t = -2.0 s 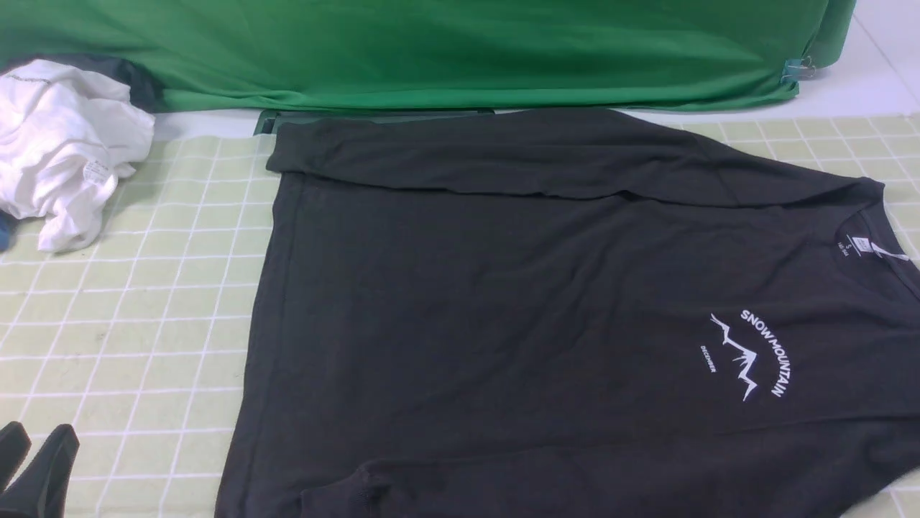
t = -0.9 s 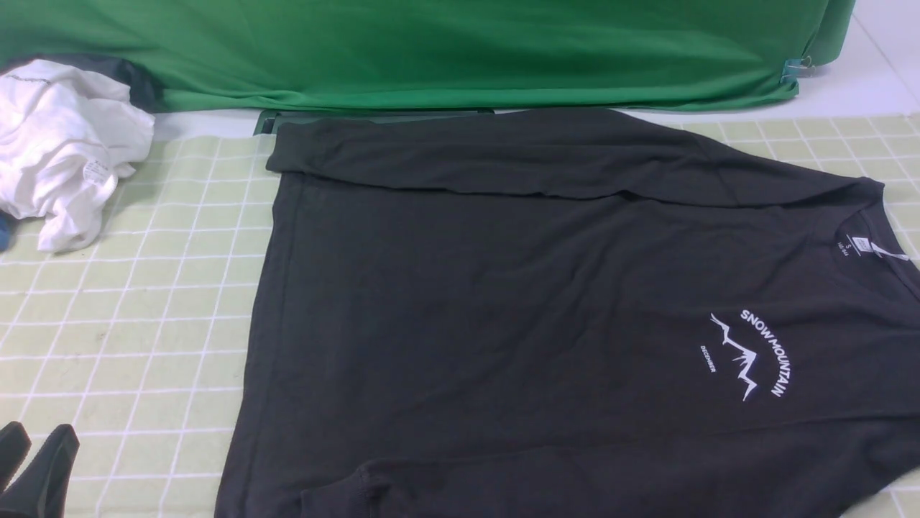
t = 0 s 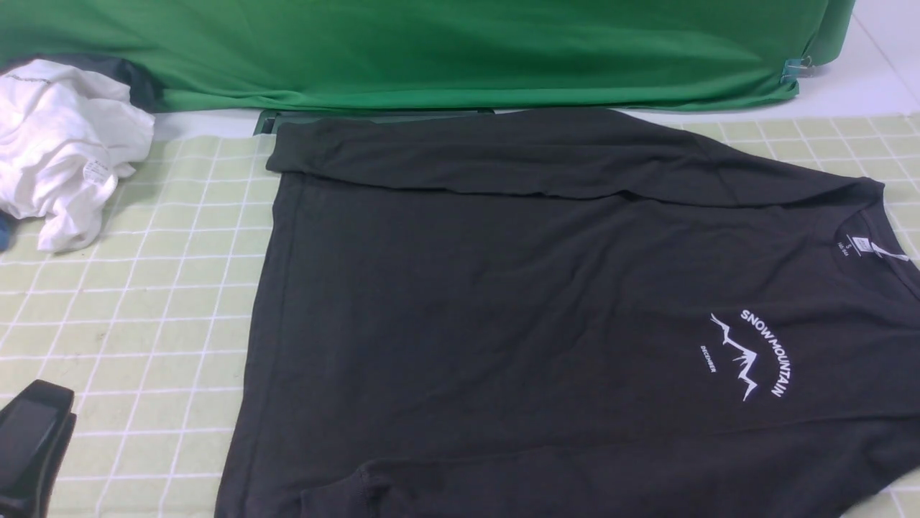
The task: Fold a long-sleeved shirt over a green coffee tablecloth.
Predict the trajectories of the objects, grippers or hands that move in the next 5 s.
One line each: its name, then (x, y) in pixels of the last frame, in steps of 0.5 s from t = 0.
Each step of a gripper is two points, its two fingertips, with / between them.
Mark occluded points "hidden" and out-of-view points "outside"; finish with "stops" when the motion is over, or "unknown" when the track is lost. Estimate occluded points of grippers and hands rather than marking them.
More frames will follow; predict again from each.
black long-sleeved shirt: (569, 331) (569, 331) (569, 331) (569, 331) (569, 331) (569, 331) (569, 330) (566, 325) (551, 310) stops
robot's left gripper: (57, 415)/(55, 396) outside (230, 435)/(230, 435) (315, 514)/(321, 515) (293, 514)/outside outside (337, 508)/(344, 508) (369, 310)/(376, 309) (296, 237)/(301, 235) (293, 283)/(301, 280) (223, 172)/(261, 147)

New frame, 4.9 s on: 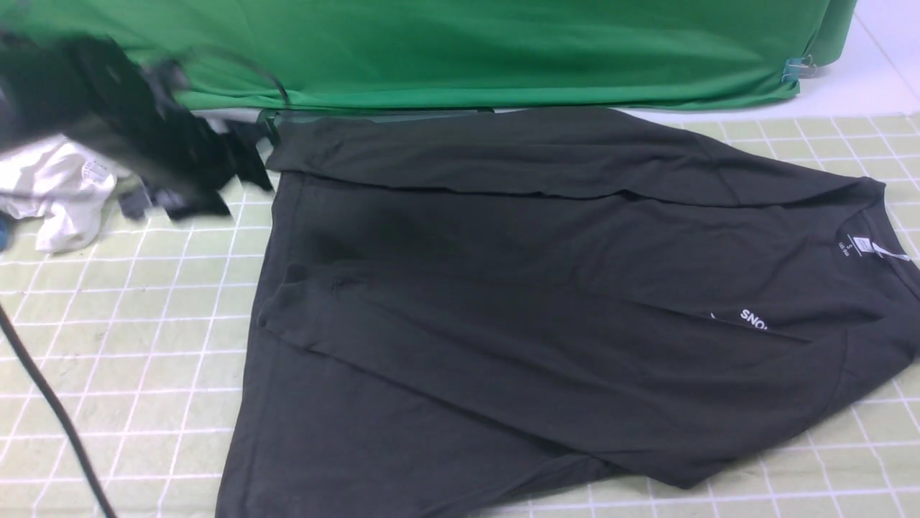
robot's left gripper: (228, 202)/(265, 180) (249, 166)/(278, 146) (262, 167)/(287, 152) (280, 161)/(289, 155) (283, 12)/(285, 11) (245, 69)/(247, 67) (263, 339)/(266, 338) (227, 310)/(254, 301) (209, 285)/(258, 272) (163, 448)/(210, 442) outside

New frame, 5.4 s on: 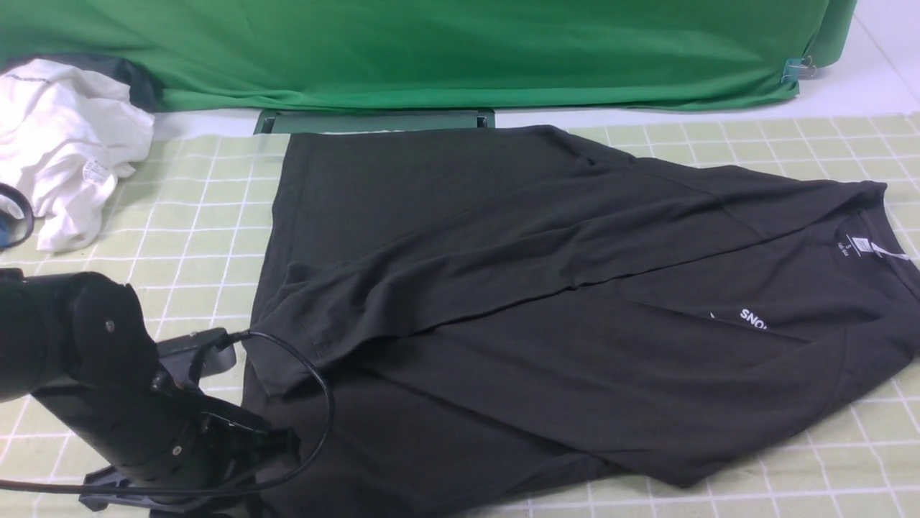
black long-sleeved shirt: (546, 317) (546, 317) (546, 317) (546, 317) (546, 317) (549, 318) (555, 326) (561, 334) (563, 317) (563, 285) (563, 262)
robot's left gripper: outside (227, 492)/(229, 492) (225, 495)/(227, 495) (225, 495)/(227, 495) (225, 495)/(227, 495) (224, 491)/(226, 490) outside (194, 390)/(196, 389) (236, 208)/(238, 207) (258, 179)/(260, 179) (283, 186)/(285, 186)
robot's right gripper: outside outside outside/(736, 473) (709, 496)/(732, 447) (675, 499)/(694, 460) (695, 479)/(697, 475) outside (745, 446)/(748, 443) (699, 256)/(702, 255) (642, 173)/(645, 172) (627, 177)/(633, 174)

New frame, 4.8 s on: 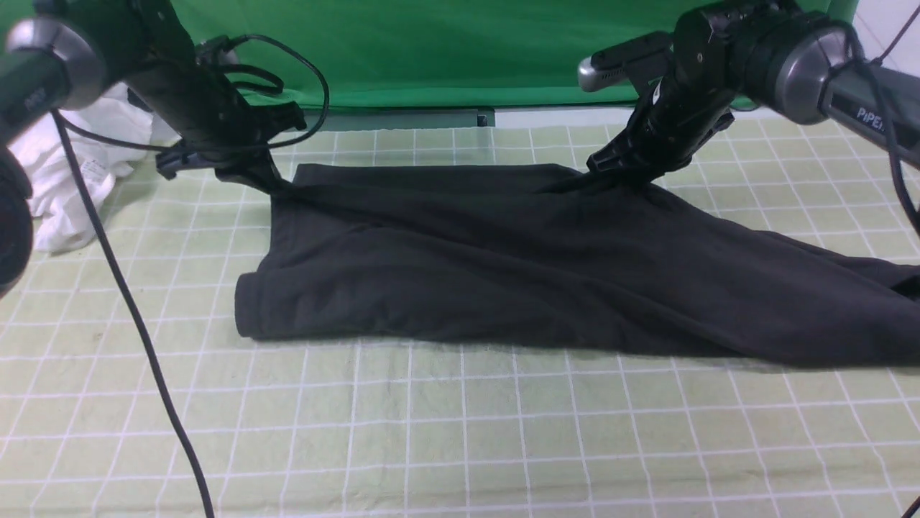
robot's left gripper: (273, 184)/(275, 184) (290, 167)/(292, 166) (291, 128)/(294, 126) (255, 52)/(289, 37) (269, 73)/(272, 72) (270, 79)/(271, 79) (332, 92)/(337, 90) (418, 149)/(439, 146) (421, 213)/(441, 214) (468, 142)/(488, 143) (452, 205)/(473, 208)
robot's right gripper: (632, 177)/(634, 176) (624, 169)/(630, 167) (637, 141)/(645, 139) (623, 91)/(634, 88) (487, 226)/(487, 226) (540, 134)/(541, 133) (596, 137)/(605, 134) (644, 201)/(651, 198) (665, 150)/(673, 146) stops

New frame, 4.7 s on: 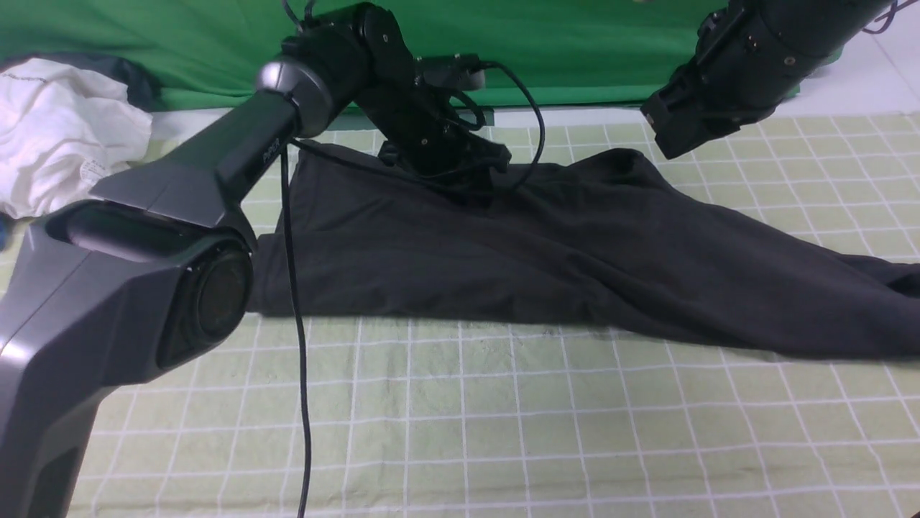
robot's left gripper: (468, 196)/(489, 199) (450, 144)/(471, 148) (443, 172)/(463, 178) (438, 177)/(471, 188) (448, 184)/(473, 194) (463, 171)/(464, 171) (469, 161)/(496, 166) (448, 169)/(471, 187) (458, 189)/(463, 193) (459, 184)/(460, 185) (482, 176)/(485, 179)

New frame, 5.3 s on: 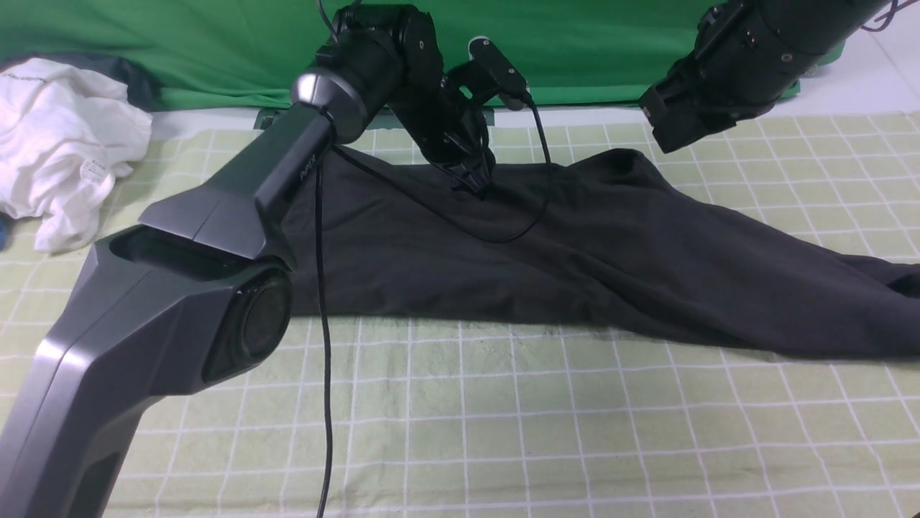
robot's left gripper: (472, 169)/(484, 187) (467, 173)/(478, 193) (475, 181)/(476, 182) (473, 140)/(474, 141) (448, 122)/(458, 128) outside (360, 98)/(369, 98) (351, 134)/(360, 134) (334, 138)/(343, 139) stops
robot's right gripper: (659, 137)/(671, 132) (659, 138)/(672, 133) (660, 142)/(673, 137) (660, 142)/(673, 137) (660, 142)/(673, 137) (778, 188)/(778, 188) (915, 245)/(915, 245) (890, 338)/(893, 338) (876, 323)/(917, 326) (907, 307)/outside (916, 327)/outside

